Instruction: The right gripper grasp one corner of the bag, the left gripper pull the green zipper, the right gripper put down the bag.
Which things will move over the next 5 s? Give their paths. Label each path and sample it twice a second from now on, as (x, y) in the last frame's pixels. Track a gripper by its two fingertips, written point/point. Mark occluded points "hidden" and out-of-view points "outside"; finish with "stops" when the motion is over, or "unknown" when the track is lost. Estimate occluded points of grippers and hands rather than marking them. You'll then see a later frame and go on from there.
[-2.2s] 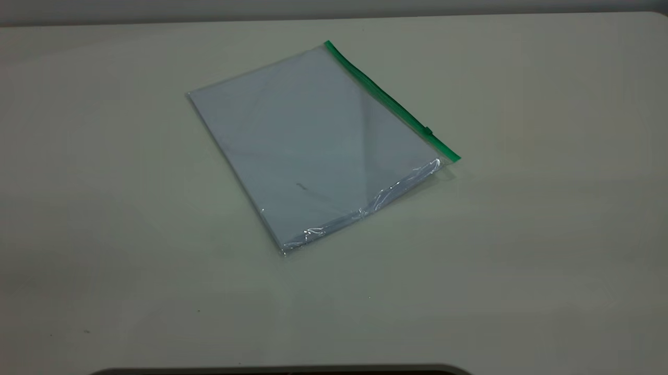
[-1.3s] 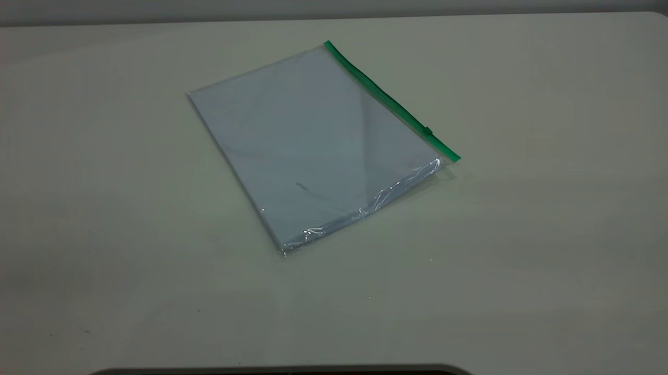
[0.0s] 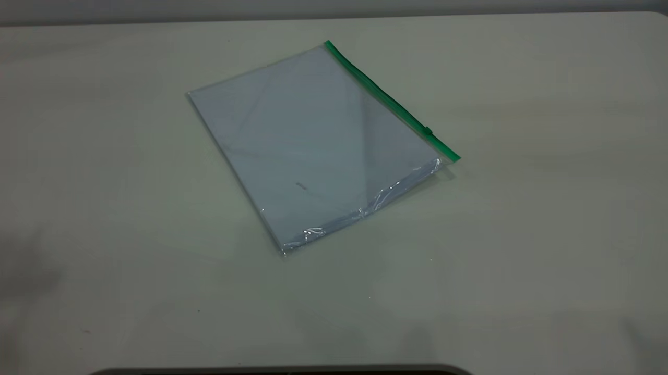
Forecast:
clear document bag with green zipper: (315, 143) (315, 143) (315, 143) (315, 143) (315, 143) (315, 143) (306, 137) (323, 102) (300, 88) (270, 79) (246, 101)
robot's left gripper: outside outside outside outside/(185, 6) outside/(185, 6) outside/(186, 3) outside/(186, 2) outside/(206, 0) outside outside outside
robot's right gripper: outside outside (516, 122)/(553, 130) (444, 156)/(470, 172) (430, 161)/(453, 177) (417, 155)/(438, 171) (406, 148)/(407, 149) (417, 83)/(418, 82) (396, 53)/(396, 52) (348, 9)/(349, 9) (323, 37)/(324, 36)

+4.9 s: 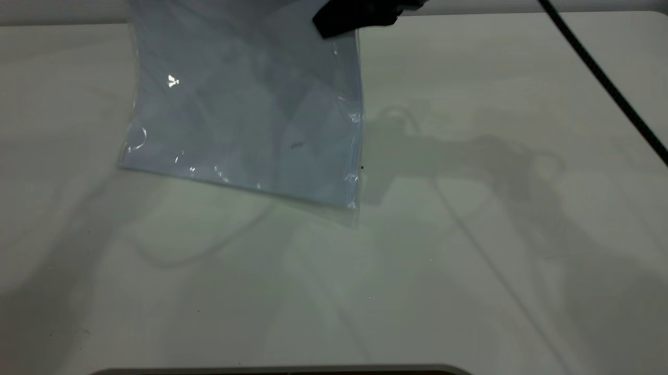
clear document bag with green zipper: (244, 84) (250, 152) (247, 159) (247, 159) (247, 159) (248, 159) (254, 156) (284, 141) (310, 130) (335, 124) (357, 146)
robot's left gripper: outside outside (302, 10)/(293, 45) (301, 43)/(294, 67) (310, 38)/(308, 47) (300, 53)/(298, 59) (301, 53)/(300, 56) (260, 37)/(260, 40) (193, 54)/(192, 56) (160, 65)/(160, 67) (164, 46)/(164, 58)
robot's right gripper: (323, 23)/(323, 22) (331, 82)/(331, 81) (327, 86)/(328, 85) (326, 86)/(327, 85) (326, 86)/(327, 85) (326, 86)/(326, 84) (336, 78)/(336, 77) (375, 46)/(375, 45) (418, 30)/(418, 30) (436, 27)/(437, 27) (445, 25)/(459, 24)

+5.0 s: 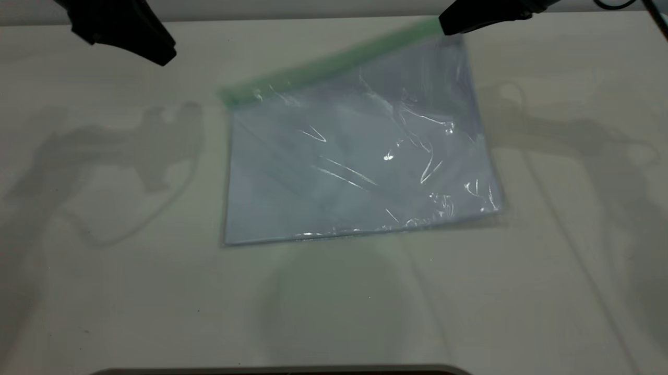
clear document bag with green zipper: (357, 145) (357, 164) stops
robot's left gripper: (163, 50)/(163, 59) outside outside outside outside outside outside outside outside stops
robot's right gripper: (445, 26)/(456, 24) outside outside outside outside outside outside outside outside outside outside

